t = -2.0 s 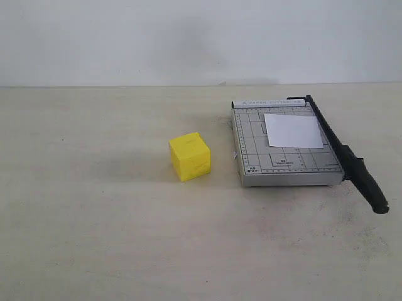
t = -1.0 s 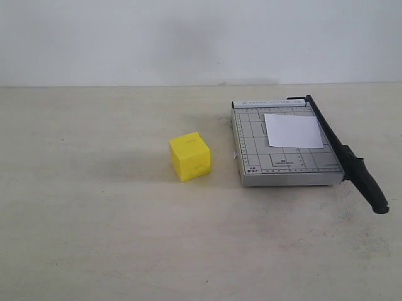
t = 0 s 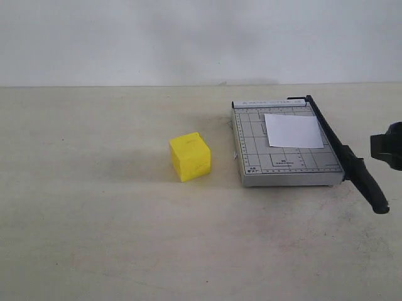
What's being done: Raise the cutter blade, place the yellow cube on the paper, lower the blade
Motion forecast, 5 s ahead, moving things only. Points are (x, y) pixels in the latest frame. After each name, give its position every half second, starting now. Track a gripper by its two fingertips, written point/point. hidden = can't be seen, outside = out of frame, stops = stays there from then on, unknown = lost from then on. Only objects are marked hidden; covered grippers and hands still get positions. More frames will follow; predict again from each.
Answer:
black cutter blade with handle: (351, 160) (353, 151) (356, 142) (359, 130) (360, 114) (361, 108) stops
robot's left gripper: outside outside outside outside outside outside outside outside outside outside (35, 65)/(38, 66)
robot's right gripper: (382, 144)/outside (360, 191)/(398, 195) (368, 200)/(382, 201) (384, 128)/(399, 130) (393, 108)/outside (397, 113)/outside outside outside outside outside outside

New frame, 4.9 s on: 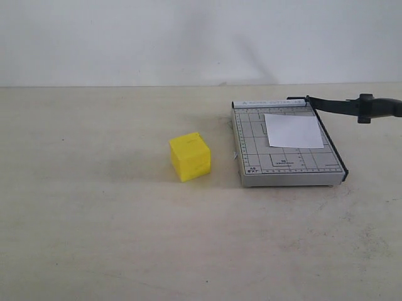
white paper sheet: (293, 131) (293, 131) (293, 131) (293, 131) (293, 131) (293, 131) (293, 131) (295, 130) (311, 132) (318, 132) (322, 132)
robot's left gripper: outside (150, 95)/(153, 95) (88, 61)/(90, 60) (168, 90)/(170, 91) (264, 105)/(266, 107) (281, 147)/(283, 148) (295, 138)/(297, 139) (304, 134)/(307, 135) (320, 139)/(323, 140) (330, 140)/(332, 141) (343, 98)/(345, 99)

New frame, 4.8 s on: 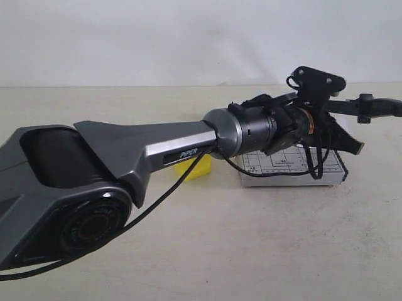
yellow cube: (190, 156) (190, 156) (190, 156) (190, 156) (191, 155) (200, 138) (243, 123) (301, 114) (307, 126) stops
robot's left gripper: (336, 125)/(339, 126) (298, 89)/(300, 90) (187, 126)/(190, 127) (163, 159)/(221, 157) (183, 137)/(235, 127) (176, 137)/(208, 137) (287, 57)/(322, 76) (322, 77)/(352, 102) (318, 105)/(346, 128) (316, 99)/(344, 119) (318, 96)/(346, 117)

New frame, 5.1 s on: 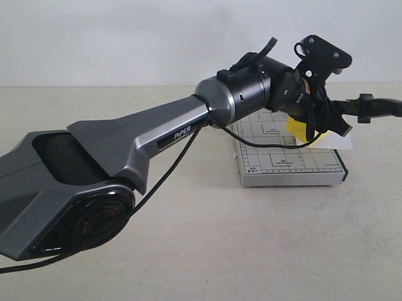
robot's left gripper: (318, 96)/(346, 117) (316, 95)/(349, 118) (320, 83)/(352, 104) (343, 91)/(346, 92) (382, 85)/(385, 87) (185, 73)/(187, 74) outside outside outside outside outside
robot's right gripper: outside outside outside outside outside outside outside outside outside (396, 75)/outside (396, 97)/outside

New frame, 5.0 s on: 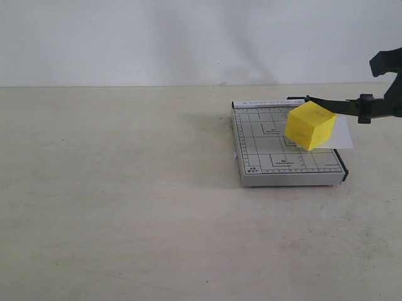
black cutter blade with handle: (361, 108) (356, 139) (352, 153) (349, 162) stops
robot's right gripper: (396, 97)/outside (384, 157)/(398, 158) (377, 184)/(391, 185) (368, 209)/(381, 210) (359, 254)/(386, 257) outside outside outside stops

